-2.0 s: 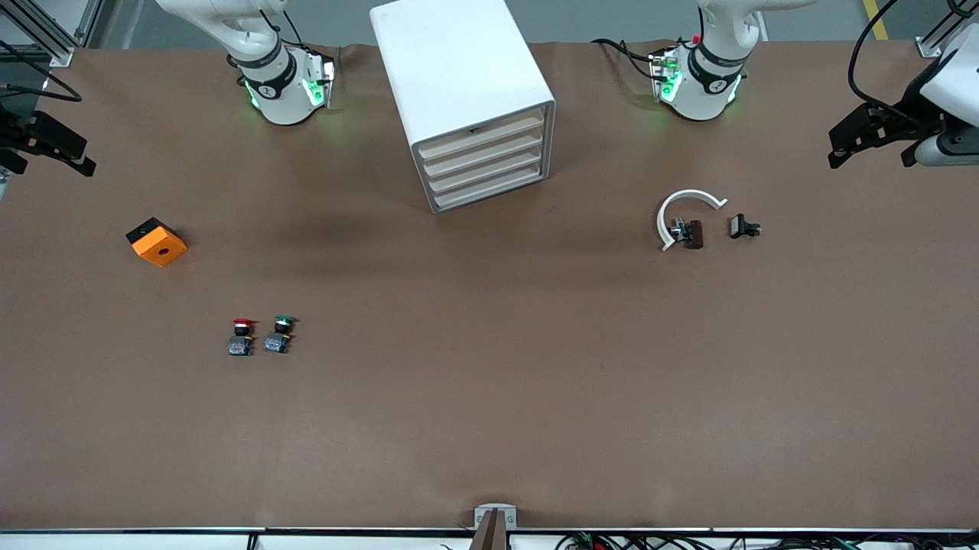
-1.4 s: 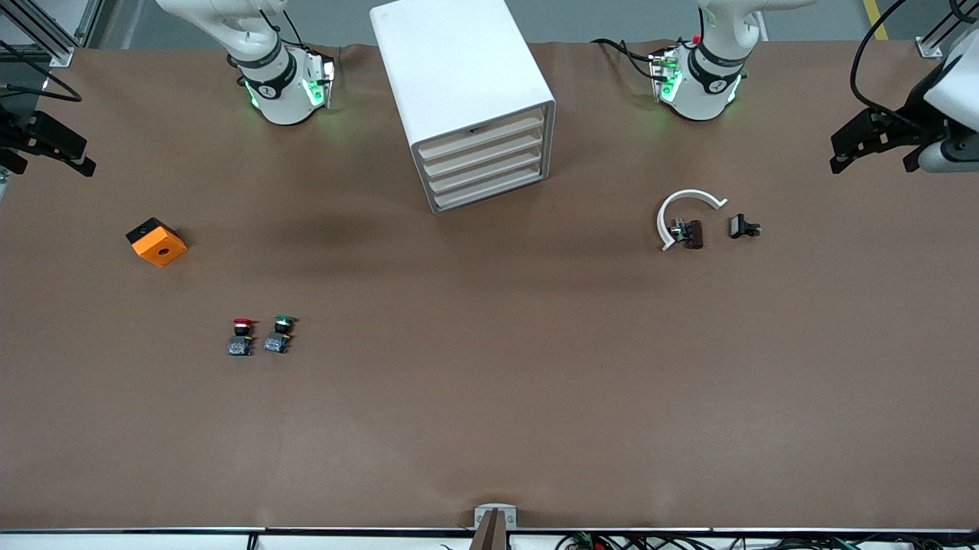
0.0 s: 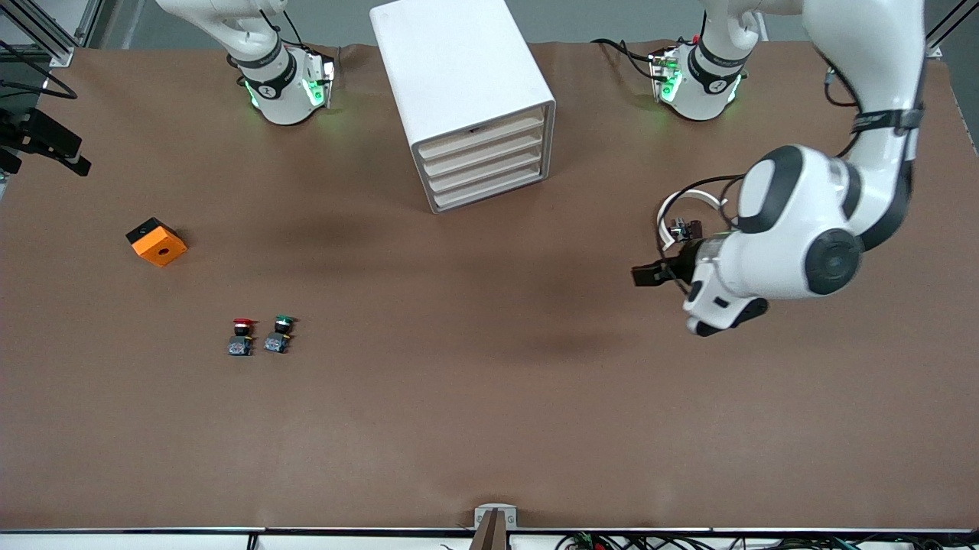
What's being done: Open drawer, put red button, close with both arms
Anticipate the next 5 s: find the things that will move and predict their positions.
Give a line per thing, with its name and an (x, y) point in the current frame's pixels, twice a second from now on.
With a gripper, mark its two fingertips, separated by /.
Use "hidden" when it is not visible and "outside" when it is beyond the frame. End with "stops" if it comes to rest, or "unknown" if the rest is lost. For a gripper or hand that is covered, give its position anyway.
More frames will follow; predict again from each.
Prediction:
white drawer: (474, 133) (474, 133) (474, 133) (474, 133) (474, 133) (474, 133) (474, 133) (474, 133) (475, 135) (479, 143) (484, 158)
robot's left gripper: (634, 272)/(676, 255) (570, 283)/(602, 253) (538, 284)/(554, 246) (511, 265)/(515, 224) (498, 225)/(497, 188) (496, 198)/(492, 172) (489, 177)/(486, 158) (483, 163)/(482, 149) (481, 158)/(481, 153) (487, 171)/(486, 167) (491, 192)/(490, 188)
robot's right gripper: (21, 168)/(86, 170) (19, 168)/(84, 170) (32, 188)/(93, 192) (66, 220)/(122, 224) (100, 265)/(153, 270) (147, 310)/(193, 316) (182, 331)/(224, 337) (199, 345)/(239, 350) (211, 345)/(250, 349) (219, 346)/(254, 347) (228, 349)/(245, 349)

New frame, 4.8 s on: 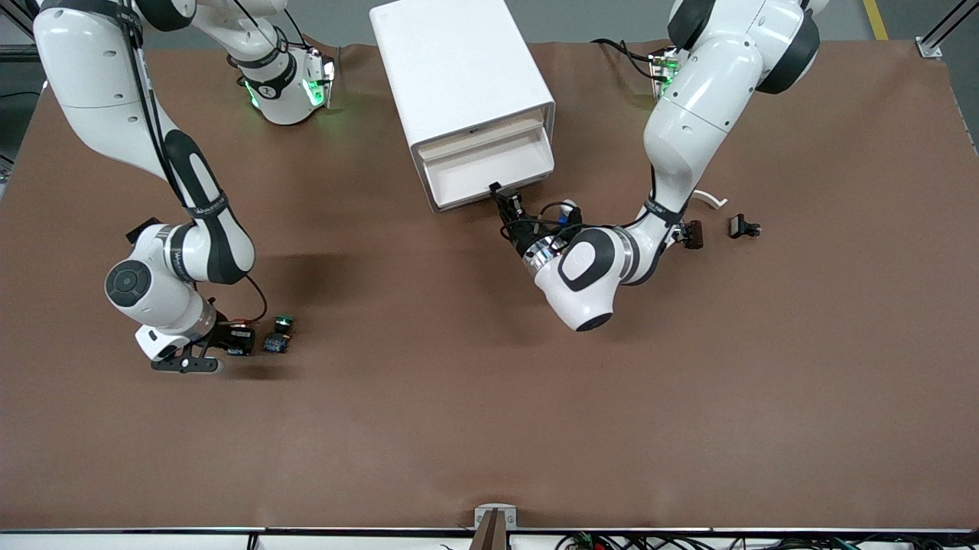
red push button: (240, 336) (281, 312) (323, 287) (364, 263) (451, 209) (487, 181) (493, 184) (488, 192) stops
white drawer: (483, 156) (486, 163) (489, 171) (492, 178) stops
robot's left gripper: (491, 188)/(491, 184) (492, 200)/(492, 196) (498, 214)/(497, 209) (501, 239)/(498, 218) (519, 272)/(515, 239) (550, 296)/(551, 256) (580, 316)/(590, 270) (621, 328)/(632, 278) (580, 319)/(606, 278) (527, 303)/(563, 274) (491, 270)/(530, 253)
robot's right gripper: (229, 347)/(247, 348) (228, 345)/(245, 348) (273, 318)/(289, 325) (348, 268)/(365, 279) (434, 214)/(449, 226) (469, 183)/(484, 195) (475, 187)/(489, 199) (467, 181)/(499, 208) (418, 220)/(456, 245) (290, 262)/(339, 277) (132, 274)/(189, 274)

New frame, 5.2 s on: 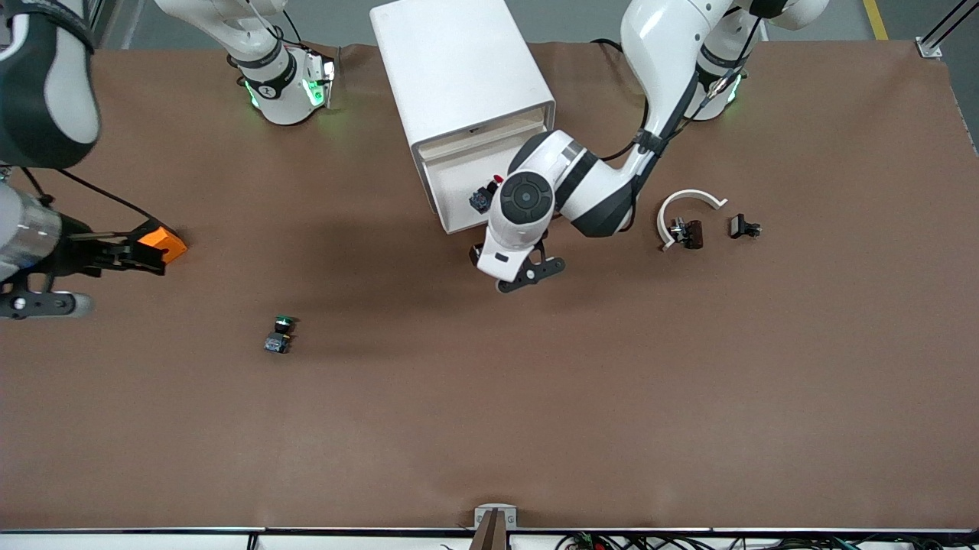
red push button: (488, 192) hidden hidden hidden (468, 151) stops
white drawer: (493, 179) (488, 170) (480, 150) (476, 138) stops
robot's left gripper: (485, 256)/(524, 240) (470, 225)/(509, 212) (454, 195)/(493, 184) (446, 179)/(484, 167) (458, 203)/(496, 188) (529, 284)/(567, 262) (642, 317)/(682, 292) (753, 282)/(804, 266) (814, 213)/(874, 207) (817, 179)/(879, 174) (825, 172)/(889, 164)
robot's right gripper: (100, 270)/(159, 268) (39, 259)/(102, 260) (21, 234)/(87, 236) (16, 199)/(81, 199) (33, 188)/(96, 188) (38, 180)/(101, 179) (21, 178)/(84, 180) stops

